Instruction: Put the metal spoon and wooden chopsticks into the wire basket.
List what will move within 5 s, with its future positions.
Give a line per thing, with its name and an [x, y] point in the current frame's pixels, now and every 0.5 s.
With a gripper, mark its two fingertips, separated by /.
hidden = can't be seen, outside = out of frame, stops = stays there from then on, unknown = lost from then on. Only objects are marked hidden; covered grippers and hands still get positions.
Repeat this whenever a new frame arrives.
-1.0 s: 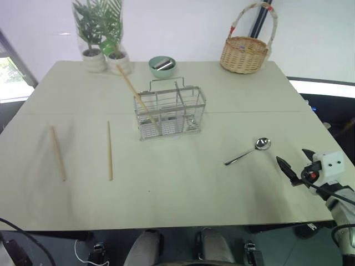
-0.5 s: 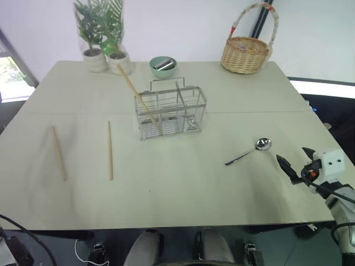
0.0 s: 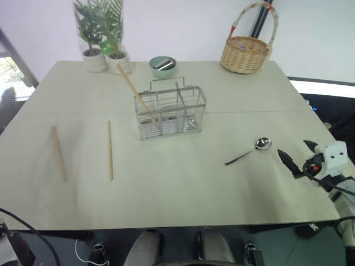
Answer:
metal spoon: [249, 151] [247, 149] [247, 149] [246, 149] [245, 148] [229, 112] [211, 77] [184, 71] [181, 104] [182, 104] [186, 104]
wooden chopstick: [59, 154] [56, 156] [54, 157] [54, 157] [50, 159] [49, 160] [53, 157] [53, 157] [54, 156] [55, 155] [60, 151]
wooden chopstick: [110, 151] [108, 152] [107, 153] [106, 154] [103, 154] [102, 155] [105, 154] [105, 153] [106, 152] [107, 151] [111, 149]
left gripper: outside [115, 94]/[131, 117] [147, 115]/[154, 141] [155, 124]/[160, 154] [155, 118]/[161, 147] [147, 104]/[155, 134] [137, 94]/[149, 122] [131, 85]/[145, 113] [100, 80]/[121, 100] [21, 96]/[56, 93] [40, 135]/[58, 133]
right gripper: [277, 149]/[303, 140] [252, 131]/[258, 103] [249, 153]/[239, 131] [254, 154]/[244, 140] [254, 147]/[250, 142] [234, 115]/[233, 112] [212, 88]/[212, 85] [184, 83]/[187, 78] [192, 92]/[206, 73] [221, 135]/[223, 104] [223, 163]/[225, 133]

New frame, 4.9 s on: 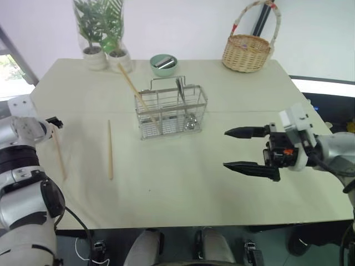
wooden chopstick: [59, 152] [63, 149] [63, 129] [95, 60] [139, 51] [152, 73] [151, 84] stops
wooden chopstick: [110, 150] [114, 148] [114, 148] [113, 148] [114, 149] [114, 149] [114, 149] [114, 148] [115, 148] [115, 140] [103, 50]
left gripper: [37, 135]/[57, 132] [52, 137]/[61, 135] [55, 116]/[59, 116] [84, 34]/[88, 34] [134, 31]/[137, 30] [142, 39]/[158, 39] outside outside [110, 133]/[117, 133] [110, 123]/[115, 123] outside
right gripper: [223, 164]/[224, 134] [223, 159]/[227, 129] [224, 155]/[229, 125] [223, 151]/[231, 124] [224, 147]/[235, 123] [226, 142]/[238, 120] [223, 141]/[234, 120] [221, 145]/[232, 123] [219, 148]/[230, 126] [219, 150]/[230, 126] [223, 149]/[233, 125]

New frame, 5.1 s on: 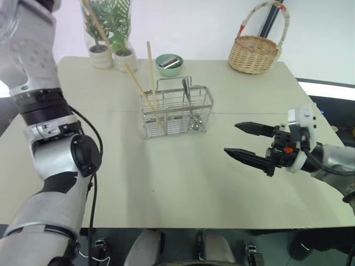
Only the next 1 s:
wooden chopstick: [100, 28] [151, 49] [156, 90]
left gripper: outside [146, 18]/[150, 17] [137, 38]/[166, 38]

